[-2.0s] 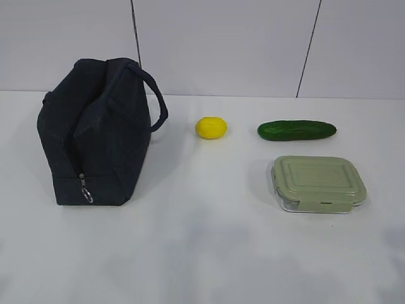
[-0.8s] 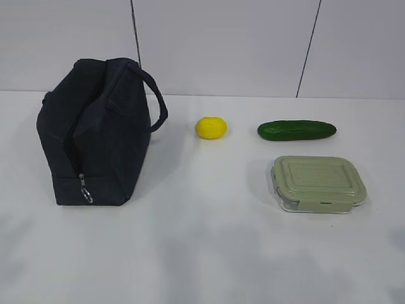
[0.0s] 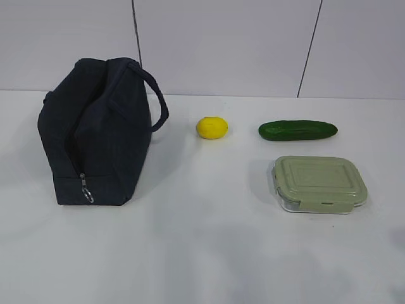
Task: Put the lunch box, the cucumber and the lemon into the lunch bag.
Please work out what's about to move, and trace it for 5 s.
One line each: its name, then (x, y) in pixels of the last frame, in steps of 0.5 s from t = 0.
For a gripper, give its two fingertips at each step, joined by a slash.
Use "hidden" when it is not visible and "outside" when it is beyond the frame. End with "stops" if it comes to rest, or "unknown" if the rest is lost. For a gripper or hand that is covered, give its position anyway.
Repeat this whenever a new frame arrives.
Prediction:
robot's left gripper: outside (111, 48)/(130, 37) (238, 101)/(268, 98) (275, 122)/(302, 114) (288, 151)/(311, 143) (278, 164)/(299, 151) (270, 185)/(291, 168) (280, 184)/(300, 166) (279, 184)/(299, 167) (278, 185)/(298, 168) (282, 189)/(303, 171)

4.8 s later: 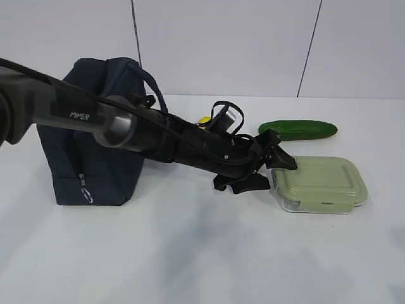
green-lidded lunch box: (319, 184) (319, 184) (319, 184) (319, 184) (319, 184) (320, 184) (320, 185) (319, 186) (321, 184) (321, 174) (331, 175)
robot's left gripper: (279, 185)/(300, 167) (282, 191)/(303, 174) (286, 192)/(307, 175) (285, 192)/(306, 175) (286, 191)/(305, 176) (287, 191)/(303, 179) (287, 191)/(303, 180) (286, 191)/(300, 179) (281, 187)/(295, 175) (287, 181)/(299, 168) (294, 182)/(306, 169)

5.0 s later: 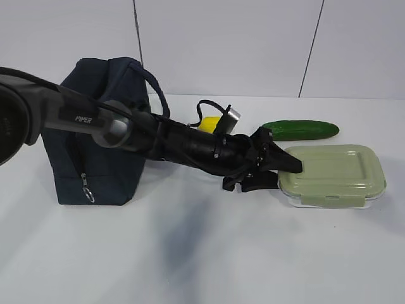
green-lidded lunch box: (332, 175) (327, 171) (327, 169) (327, 169) (325, 167) (321, 164) (318, 161) (312, 157) (302, 151) stops
dark navy lunch bag: (96, 133) (96, 133) (99, 132) (102, 131) (103, 131) (102, 131) (100, 130) (97, 129) (91, 128) stops
robot's left gripper: (294, 182)/(306, 168) (289, 177)/(300, 163) (290, 177)/(301, 163) (290, 177)/(301, 163) (290, 177)/(301, 163) (290, 177)/(301, 163) (283, 171)/(293, 156) (276, 166)/(284, 151) (268, 162)/(277, 147) stops
robot's right gripper: outside outside outside outside outside outside outside outside (400, 121)/outside (373, 129)/(379, 144) (365, 130)/(371, 144)

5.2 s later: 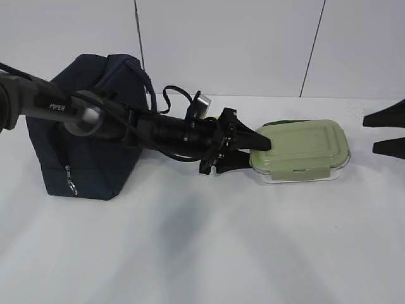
robot's left gripper: (267, 161)/(275, 147) (267, 161)/(276, 147) (268, 164)/(276, 149) (269, 162)/(277, 147) (269, 161)/(276, 145) (267, 159)/(274, 143) (266, 159)/(274, 143) (266, 159)/(274, 143) (265, 164)/(275, 145) (262, 169)/(274, 152) (252, 162)/(267, 148)
robot's right gripper: (363, 121)/(371, 144) (354, 121)/(364, 149) (330, 131)/(340, 159) (305, 135)/(317, 162) (306, 135)/(316, 159) (302, 134)/(313, 157) (302, 135)/(312, 157) (302, 135)/(312, 157) (301, 139)/(312, 160) (300, 144)/(311, 164) (306, 146)/(317, 166)

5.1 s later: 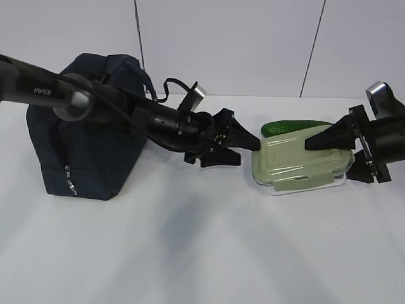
green-lidded lunch box: (302, 160) (304, 160) (305, 160) (305, 159) (304, 157) (304, 153) (302, 150) (297, 144) (295, 132) (292, 119) (279, 95)
dark navy lunch bag: (89, 128) (89, 128) (89, 128) (89, 128) (89, 128) (89, 128) (89, 128) (88, 126) (86, 118) (83, 111) (94, 108)
robot's left gripper: (250, 161)/(265, 148) (245, 141)/(261, 131) (272, 109)/(290, 102) (243, 77)/(265, 77) (163, 60)/(187, 64) (83, 57)/(107, 58) (63, 78)/(87, 75) (76, 98)/(92, 95) (83, 98)/(84, 98) (76, 78)/(77, 78) (94, 80)/(95, 80)
robot's right gripper: (306, 147)/(317, 167) (308, 148)/(320, 166) (308, 148)/(320, 166) (309, 148)/(320, 166) (308, 145)/(320, 164) (307, 140)/(318, 160) (306, 138)/(317, 159) (300, 135)/(311, 156) (300, 135)/(310, 156) (299, 122)/(308, 145) (280, 81)/(289, 104)

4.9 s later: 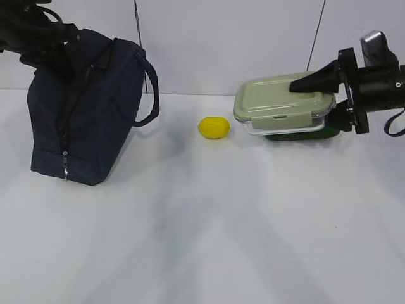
green-lidded lunch box: (284, 104) (262, 66) (239, 40) (225, 31) (217, 30) (215, 61) (216, 89) (204, 98) (193, 95) (183, 101) (180, 119)
dark navy lunch bag: (86, 107) (117, 109) (136, 110) (151, 109) (159, 110) (156, 113) (153, 117) (149, 119) (143, 120) (138, 123) (136, 127)
robot's left gripper: (86, 79)/(87, 79) (118, 81)/(118, 81) (138, 83)/(139, 83) (155, 81)/(155, 81) (160, 83)/(161, 83) (166, 85)/(167, 85) (169, 85)/(170, 85) (172, 88)/(173, 88) (174, 91)/(175, 91) (176, 94)/(176, 94) (165, 89)/(166, 89)
robot's right gripper: (289, 89)/(297, 113) (271, 50)/(277, 77) (249, 23)/(254, 54) (242, 5)/(244, 40) (229, 11)/(233, 44) (223, 45)/(232, 72) (222, 77)/(233, 99) (205, 87)/(220, 106) (193, 81)/(209, 97) (182, 89)/(198, 102) (178, 111)/(192, 117)

